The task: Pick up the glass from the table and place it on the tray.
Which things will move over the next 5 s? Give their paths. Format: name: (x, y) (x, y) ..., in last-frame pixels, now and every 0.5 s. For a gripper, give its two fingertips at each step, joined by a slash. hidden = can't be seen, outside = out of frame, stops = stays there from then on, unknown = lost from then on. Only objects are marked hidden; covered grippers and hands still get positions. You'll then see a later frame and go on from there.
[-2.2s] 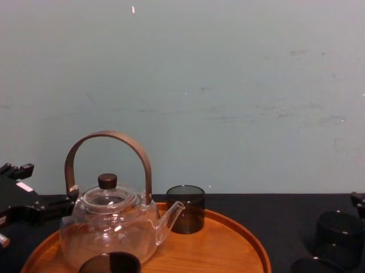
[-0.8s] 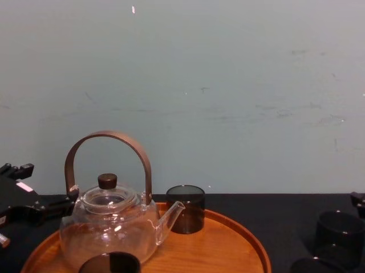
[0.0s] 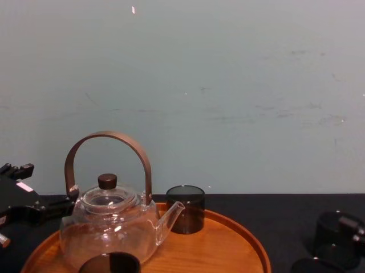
smoky gray glass: (317, 268) (317, 268) (317, 268) (317, 268) (317, 267) (317, 266) (317, 265) (317, 265) (316, 263) (300, 257) (261, 249)
right gripper: (341, 222)/(364, 201) (333, 268)/(364, 243) outside outside outside (297, 272)/(336, 268) (293, 272)/(327, 266) (293, 272)/(327, 266) (290, 272)/(324, 262) (271, 269)/(307, 247) (231, 263)/(269, 233)

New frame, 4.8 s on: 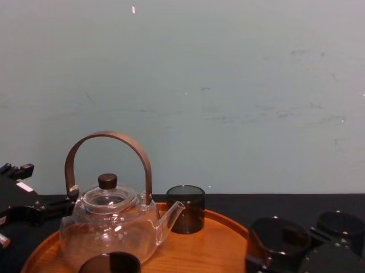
smoky gray glass: (278, 250) (235, 248) (204, 251) (189, 259) (186, 264) stops
right gripper: (248, 263)/(286, 234) (205, 263)/(244, 233) (174, 267)/(213, 236) (160, 272)/(198, 248) (157, 272)/(195, 261) (156, 272)/(197, 261) (154, 272)/(199, 261) (179, 272)/(225, 262) (224, 272)/(265, 263) (265, 266)/(298, 253) (306, 258)/(328, 239)

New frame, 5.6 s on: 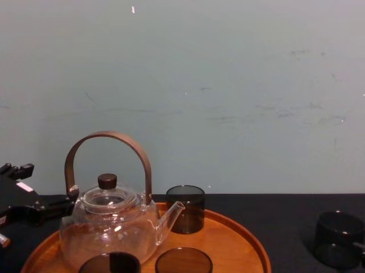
smoky gray glass: (339, 240) (339, 240) (339, 240) (339, 240) (338, 239) (337, 239) (337, 239) (339, 239) (340, 239) (338, 232) (317, 218)
right gripper: (355, 247)/(364, 223) (337, 243)/(364, 218) (322, 239)/(359, 219) (316, 239)/(352, 221) (313, 238)/(349, 222) (315, 237)/(348, 223) (315, 238)/(349, 223) (316, 237)/(350, 223) (318, 237)/(351, 223) (316, 230)/(350, 215) (295, 218)/(329, 202)

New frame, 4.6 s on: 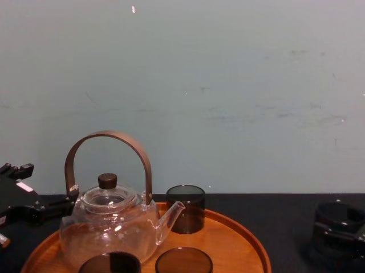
smoky gray glass: (338, 230) (308, 217) (263, 209) (235, 217) (227, 226) (227, 234) (225, 238) stops
right gripper: (315, 229)/(350, 214) (286, 217)/(320, 200) (241, 211)/(274, 191) (214, 219)/(247, 199) (206, 229)/(238, 209) (205, 236)/(237, 215) (204, 236)/(237, 215) (209, 242)/(243, 219) (224, 250)/(257, 224) (262, 245)/(298, 220) (316, 222)/(354, 202)

